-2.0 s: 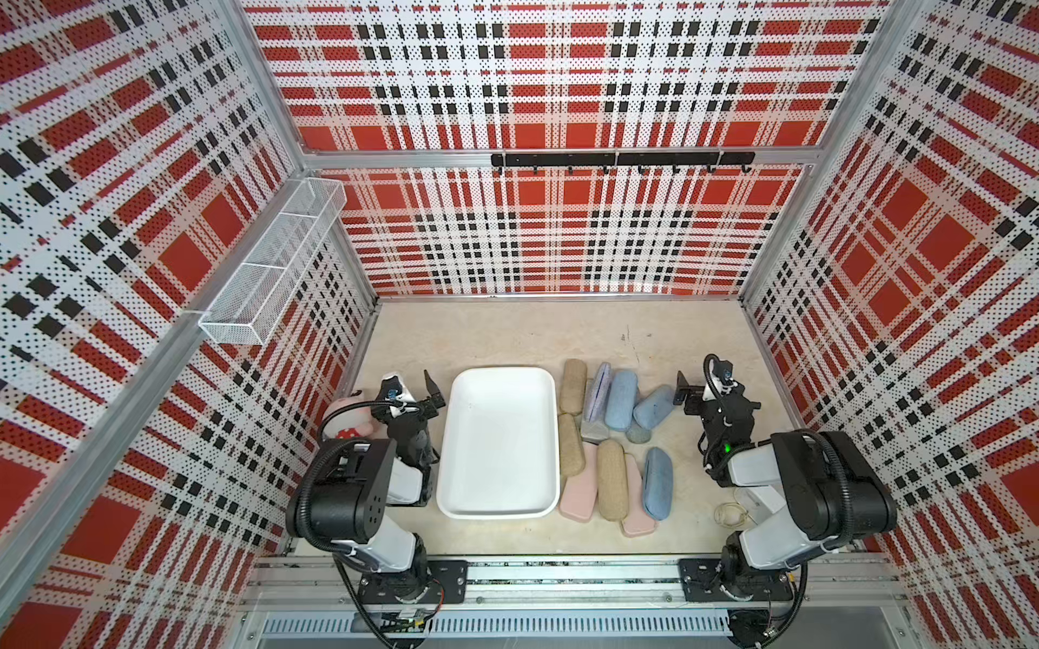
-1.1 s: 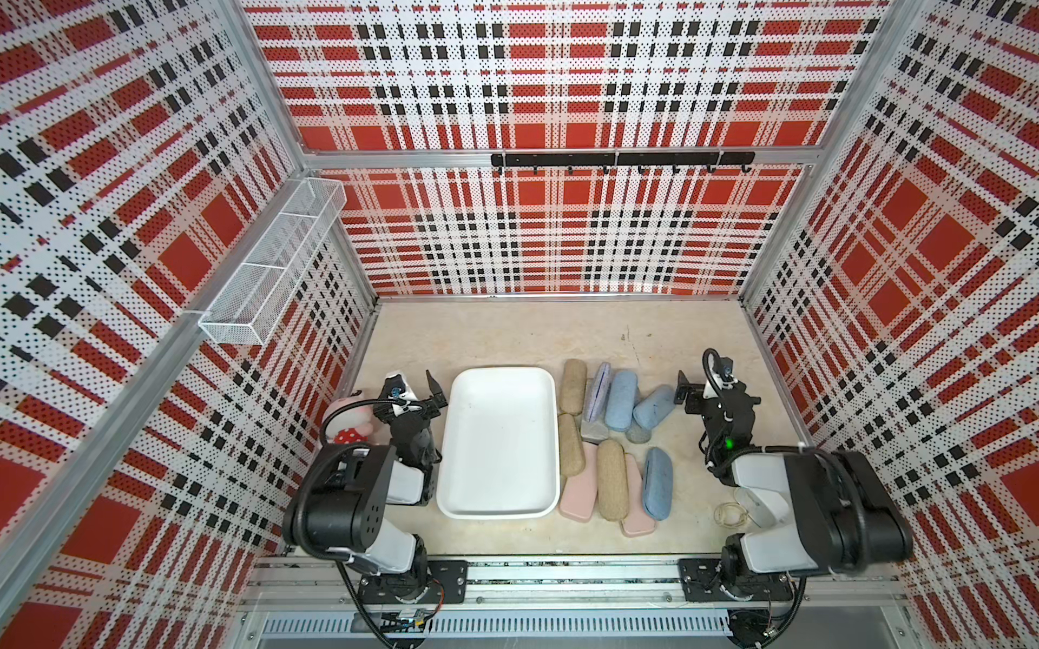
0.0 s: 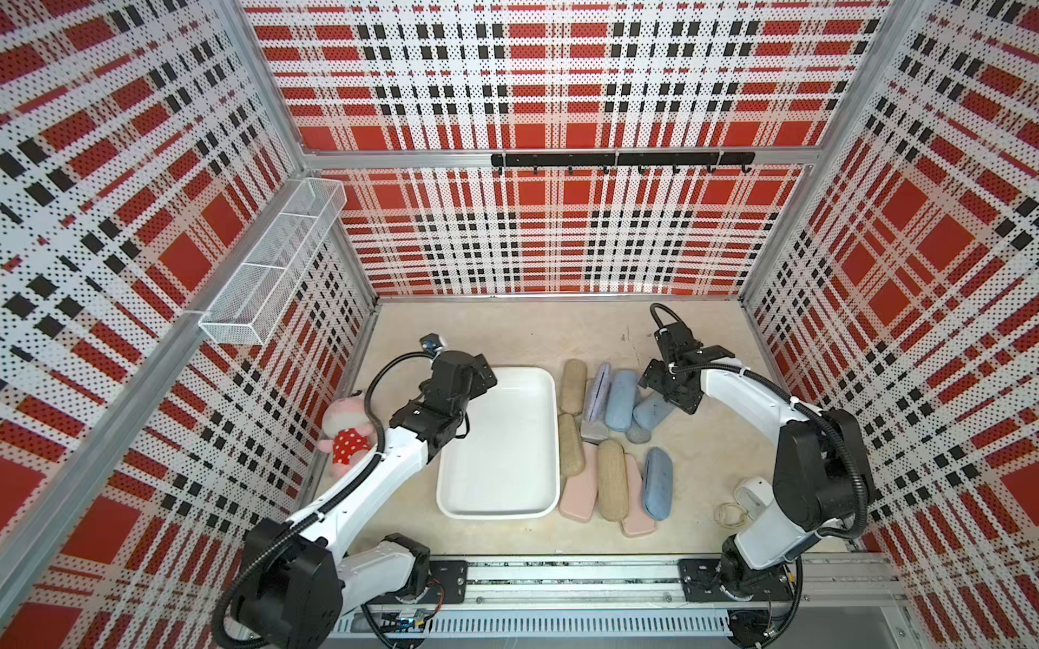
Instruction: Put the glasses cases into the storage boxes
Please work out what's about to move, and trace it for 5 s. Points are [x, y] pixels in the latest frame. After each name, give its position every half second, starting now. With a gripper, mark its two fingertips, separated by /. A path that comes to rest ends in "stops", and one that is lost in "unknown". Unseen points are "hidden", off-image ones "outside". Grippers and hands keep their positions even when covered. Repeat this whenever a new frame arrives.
blue glasses case: [656, 407] [656, 411] [659, 418] [660, 418] [663, 421] [620, 388] [543, 394] [527, 404] [530, 411] stops
robot's left gripper: [447, 379]/[485, 361] [428, 384]/[464, 363] [424, 394]/[459, 373] [422, 404]/[455, 381] [426, 413]/[455, 389] [437, 410]/[463, 389] [442, 409]/[468, 389] [442, 413]/[467, 393] [441, 412]/[467, 394] [439, 414]/[465, 396] [452, 392]/[483, 376]
robot's right gripper: [649, 382]/[680, 401] [645, 399]/[674, 422] [650, 402]/[671, 421] [649, 400]/[675, 412] [651, 408]/[675, 417] [618, 367]/[644, 372] [514, 376]/[539, 375] [514, 390]/[538, 390] [516, 402]/[541, 402] [514, 401]/[541, 401] [515, 375]/[547, 375]

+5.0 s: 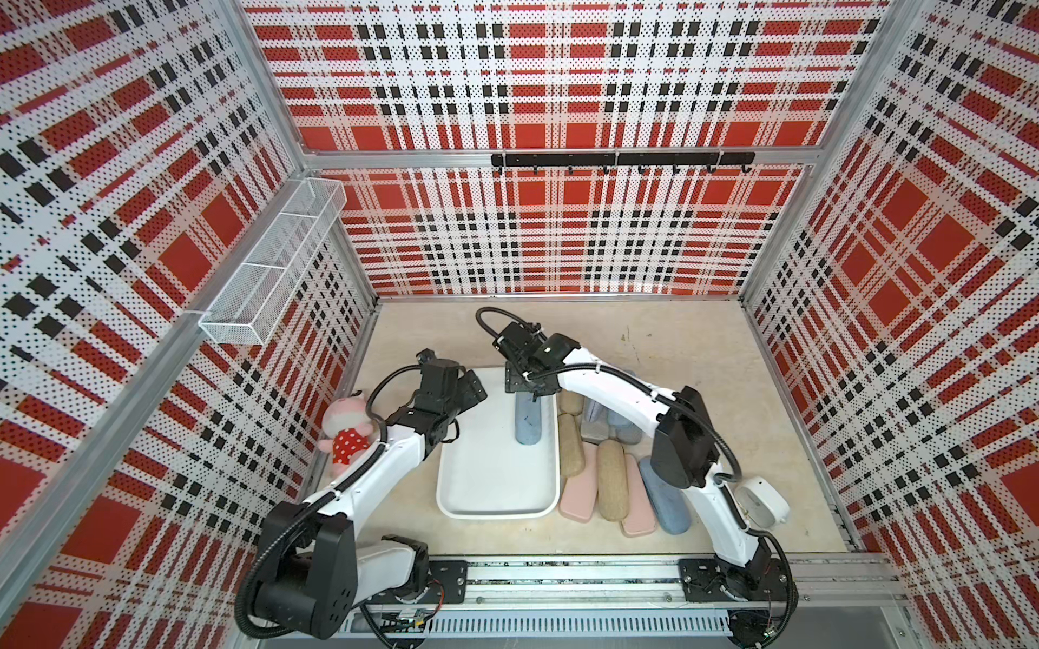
purple glasses case: [597, 393] [597, 393] [597, 393] [597, 393] [593, 391] [580, 388] [583, 388] [587, 388] [590, 391] [581, 390] [504, 399]
robot's left gripper: [449, 397]/[479, 380] [531, 354]/[564, 348] [596, 372]/[626, 376] [580, 376]/[605, 380] [565, 370]/[589, 371] [571, 361]/[601, 364] [569, 365]/[600, 369] [578, 375]/[607, 382] [583, 380]/[607, 386] [581, 368]/[606, 372] [473, 371]/[498, 365]
robot's right gripper: [513, 380]/[545, 380] [611, 352]/[645, 361] [660, 376]/[693, 391] [670, 378]/[702, 395] [671, 378]/[702, 394] [674, 372]/[707, 388] stops

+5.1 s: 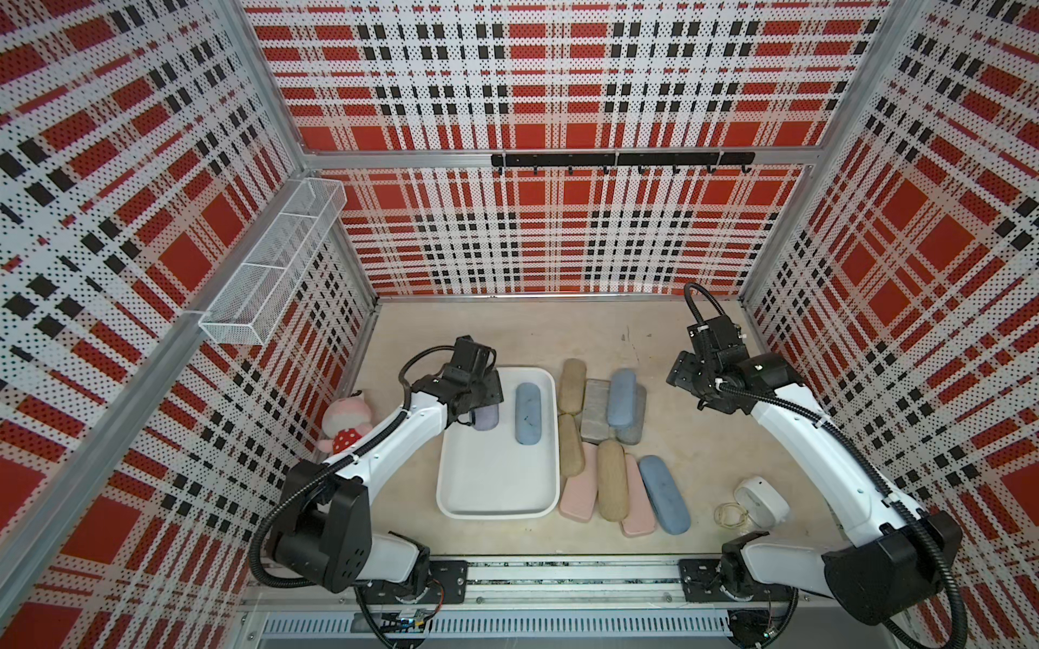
purple glasses case: [484, 401] [495, 406] [505, 411] stops
robot's left gripper: [473, 392]/[498, 386] [485, 400]/[509, 396] [494, 405]/[517, 402] [498, 407]/[522, 404] [500, 391]/[528, 387] [544, 356]/[577, 353] [607, 385]/[643, 387] [611, 393]/[643, 394] [611, 397]/[642, 397] stops
robot's right gripper: [676, 371]/[709, 388] [676, 377]/[708, 393] [677, 377]/[709, 394] [675, 378]/[708, 394] [643, 386]/[678, 396] [651, 378]/[695, 393] [694, 388]/[736, 411] [686, 392]/[726, 414] stops

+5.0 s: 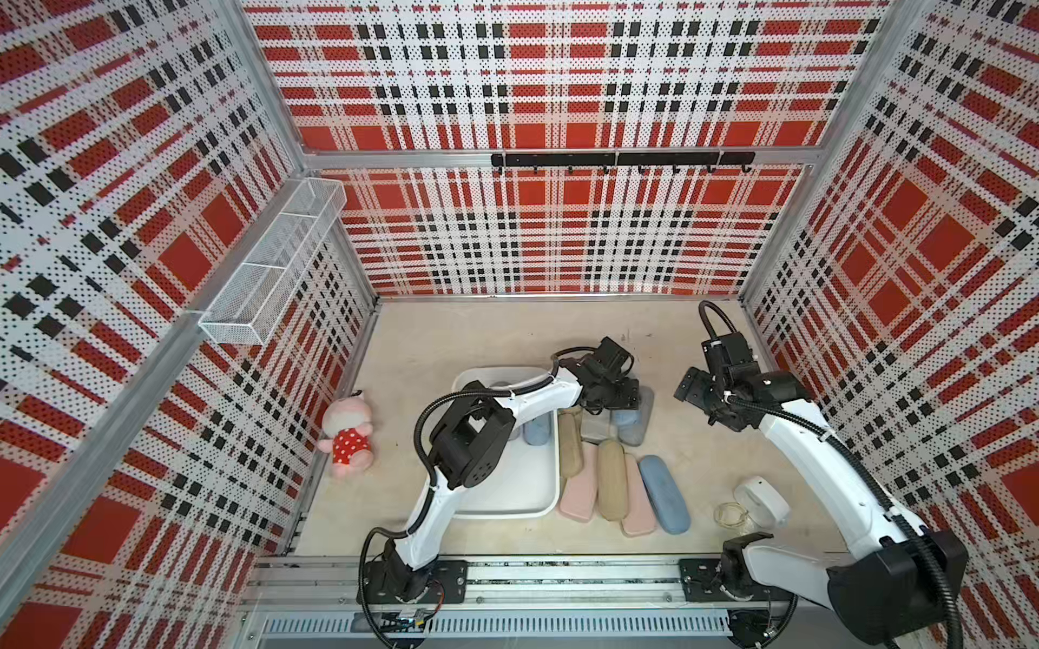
rounded grey glasses case: [636, 415] [641, 417] [644, 418] [644, 419] [644, 419] [645, 419] [649, 420] stops

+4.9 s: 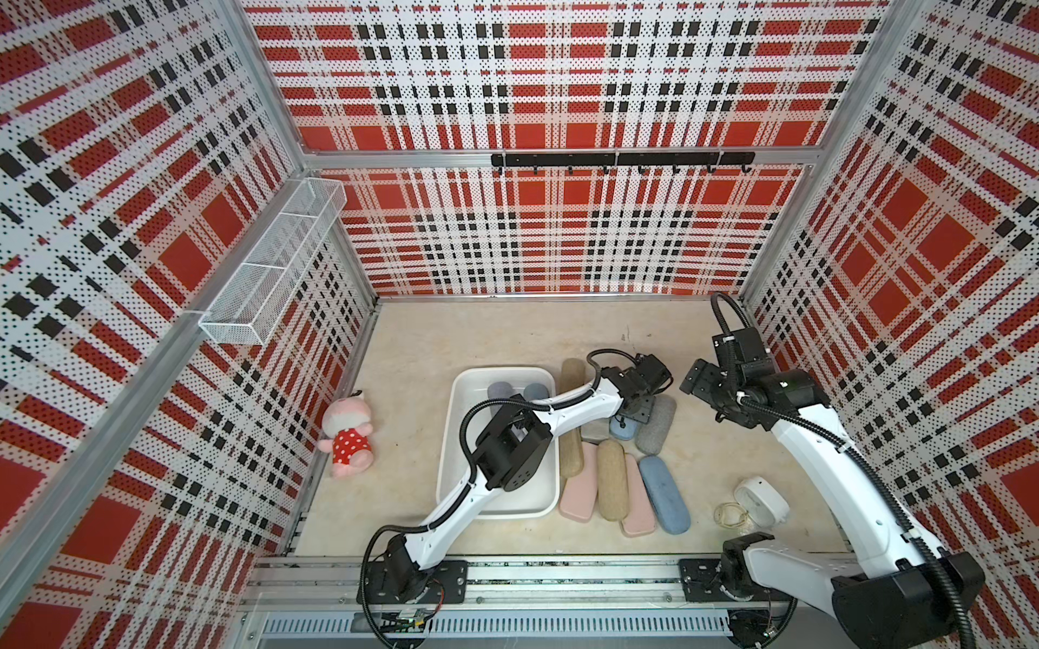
blue glasses case: [630, 414] [633, 393] [497, 385] [471, 409] [477, 413] stops
robot's left gripper: [619, 402]/[643, 409] [624, 379]/[649, 384] [484, 370]/[511, 364] [458, 404]/[483, 399] [465, 408]/[490, 404] [470, 408]/[494, 406] [469, 405]/[497, 402] [469, 371]/[500, 363] [481, 375]/[512, 366] [478, 386]/[509, 377] [469, 383]/[499, 373]
robot's right gripper: [689, 380]/[726, 402] [689, 379]/[726, 401] [681, 378]/[717, 399] [675, 380]/[711, 401] [674, 380]/[709, 401] [669, 382]/[704, 403] [648, 405]/[687, 422] [637, 405]/[677, 420] [638, 415]/[674, 427] [640, 424]/[670, 434] [639, 405]/[666, 412]

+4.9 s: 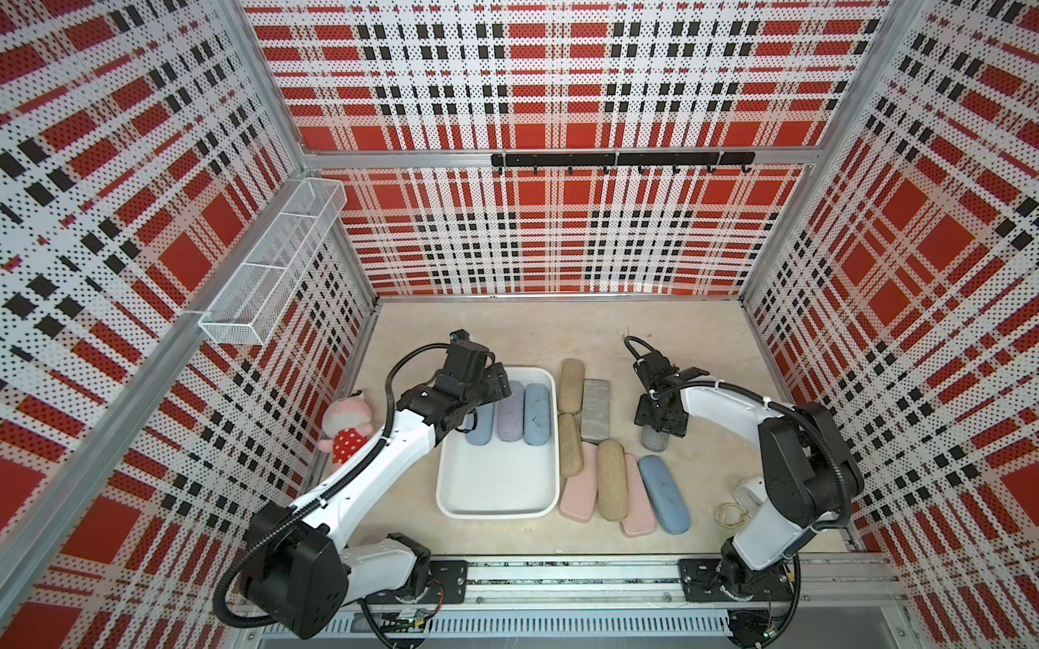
rounded grey glasses case: [656, 423] [604, 417] [595, 417] [596, 417] [596, 417] [596, 417] [594, 418] [594, 419] [594, 419] [595, 419] [535, 446]
robot's left gripper: [474, 384]/[505, 375] [457, 384]/[487, 372] [459, 393]/[488, 381] [458, 398]/[488, 385] [460, 402]/[489, 389] stops
robot's right gripper: [644, 420]/[670, 427] [563, 390]/[593, 393] [546, 401]/[585, 400] [583, 400]/[620, 396] [576, 413]/[609, 408] [580, 415]/[606, 410] [565, 406]/[593, 402] [574, 402]/[611, 401] [574, 413]/[606, 411] [580, 421]/[605, 420] [517, 435]/[545, 433]

